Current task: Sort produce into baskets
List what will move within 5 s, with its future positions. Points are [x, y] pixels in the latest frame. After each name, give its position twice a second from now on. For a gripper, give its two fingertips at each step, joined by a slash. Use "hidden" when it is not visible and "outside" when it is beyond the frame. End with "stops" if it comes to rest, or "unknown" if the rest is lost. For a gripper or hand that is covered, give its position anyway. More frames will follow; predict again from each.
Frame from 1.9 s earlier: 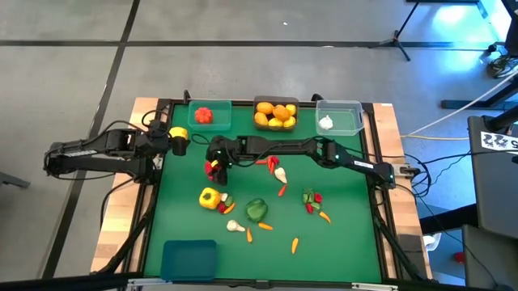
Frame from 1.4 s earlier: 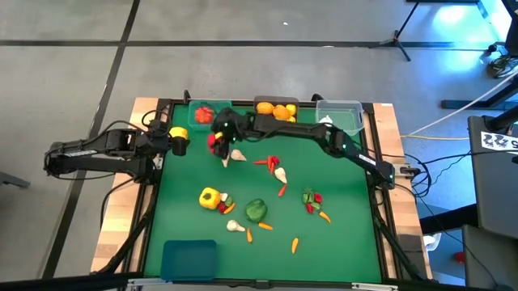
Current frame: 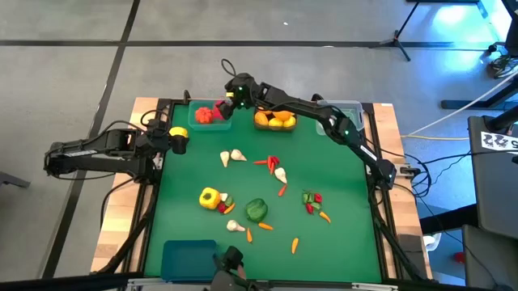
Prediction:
green bell pepper: [257, 210] [257, 210] [257, 210] [257, 210] hidden hidden hidden hidden hidden [227, 121] [225, 117]
robot's right gripper: [216, 106]/[227, 96] [216, 124]/[220, 114] [251, 194]/[244, 179] [265, 210]/[256, 193] [258, 220]/[249, 203] [257, 219]/[249, 200] [262, 220]/[254, 201] [258, 215]/[252, 200] [238, 167]/[238, 151] [217, 114]/[224, 102] [216, 116]/[223, 105]

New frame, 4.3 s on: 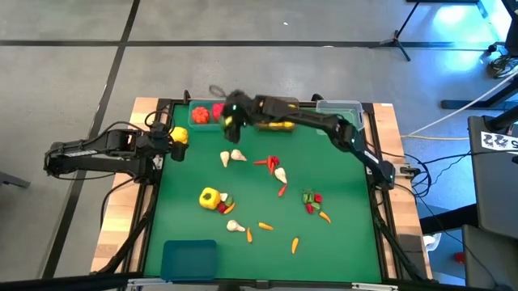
green bell pepper: [227, 122] [226, 118] [224, 115] stops
robot's right gripper: [223, 130]/[229, 116] [215, 113]/[222, 102] [214, 116]/[221, 106] [216, 119]/[224, 108] [217, 118]/[226, 106] [216, 117]/[226, 104] [213, 109]/[222, 95] [212, 168]/[207, 149] [202, 207]/[194, 186] [205, 203]/[203, 185] [207, 201]/[204, 188]

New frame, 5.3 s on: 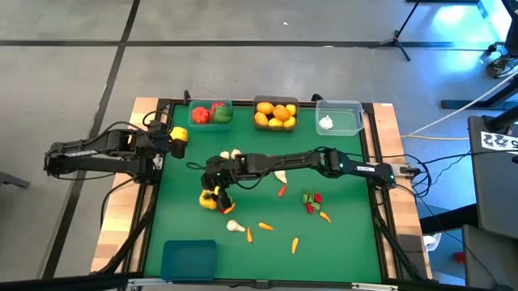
yellow bell pepper: [210, 198] [210, 198] [210, 194] [210, 167] [212, 123] [210, 96] [209, 94] [208, 99] [210, 108] [206, 150] [208, 143]
robot's left gripper: [171, 138]/[187, 142] [171, 138]/[187, 142] [171, 137]/[187, 142] [171, 137]/[187, 142] [170, 135]/[186, 140] [169, 134]/[186, 138] [168, 133]/[185, 135] [177, 121]/[192, 123] [187, 95]/[201, 103] [192, 113]/[202, 123] [190, 120]/[201, 130]
robot's right gripper: [205, 198]/[203, 186] [206, 200]/[204, 189] [206, 194]/[206, 193] [204, 166]/[204, 166] [205, 111]/[205, 111] [208, 89]/[208, 89] [210, 85]/[210, 85] [208, 87]/[208, 87] [208, 101]/[208, 101] [203, 142]/[203, 142] [205, 137]/[205, 136]

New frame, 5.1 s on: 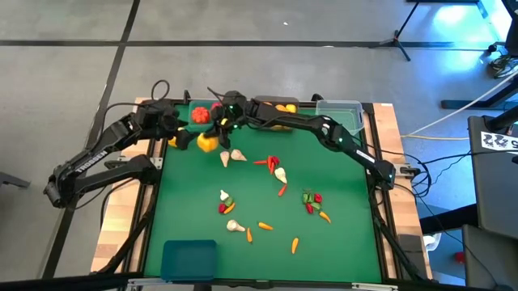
yellow bell pepper: [208, 141] [206, 124] [202, 121] [203, 117] [202, 117] [199, 114] [195, 105] [196, 97] [197, 95] [196, 98] [196, 101]
robot's left gripper: [188, 124]/[199, 134] [178, 130]/[190, 138] [179, 121]/[191, 125] [192, 116]/[199, 130] [205, 113]/[212, 126] [206, 114]/[212, 125] [191, 100]/[204, 108] [192, 98]/[207, 103] [192, 89]/[206, 92] [191, 93]/[205, 97] [192, 97]/[207, 100]
robot's right gripper: [204, 135]/[204, 135] [203, 118]/[203, 117] [201, 113]/[201, 113] [201, 110]/[201, 110] [200, 115]/[200, 115] [200, 113]/[200, 112] [213, 85]/[213, 80] [222, 83]/[220, 77] [225, 86]/[222, 82] stops

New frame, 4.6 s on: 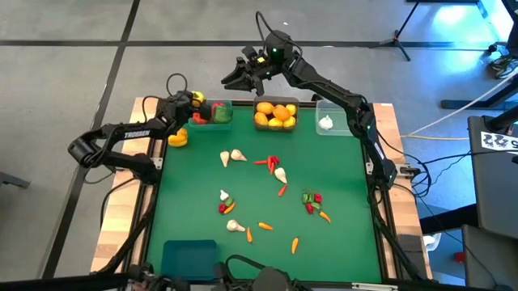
robot's left gripper: [191, 95]/[206, 99] [192, 96]/[207, 100] [192, 98]/[207, 102] [192, 97]/[207, 102] [196, 100]/[210, 105] [196, 103]/[211, 110] [194, 103]/[209, 111] [187, 121]/[200, 132] [172, 127]/[188, 122] [165, 127]/[183, 121] [174, 141]/[192, 137]
robot's right gripper: [224, 86]/[222, 82] [225, 87]/[222, 83] [226, 89]/[223, 85] [226, 90]/[223, 86] [226, 90]/[223, 86] [226, 101]/[224, 93] [226, 101]/[224, 93] [226, 101]/[224, 93] [226, 101]/[225, 93] [228, 104]/[226, 96] [229, 105]/[226, 98]

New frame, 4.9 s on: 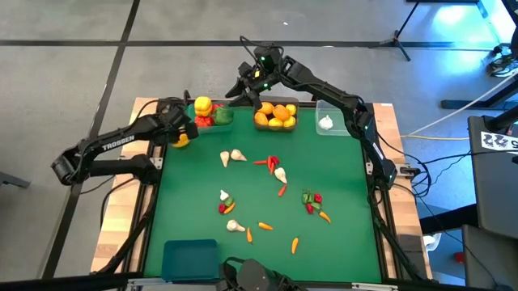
yellow bell pepper: [180, 137] [181, 138] [181, 138] [180, 138] [180, 140] [180, 142] [183, 130] [187, 115] [194, 113] [199, 115] [200, 116]
robot's left gripper: [172, 139]/[190, 134] [180, 145]/[198, 142] [172, 139]/[190, 137] [171, 134]/[189, 134] [172, 136]/[190, 137] [174, 139]/[187, 140] [179, 126]/[192, 125] [182, 112]/[195, 112] [185, 119]/[197, 119] [188, 119]/[201, 119] [189, 121]/[205, 120]

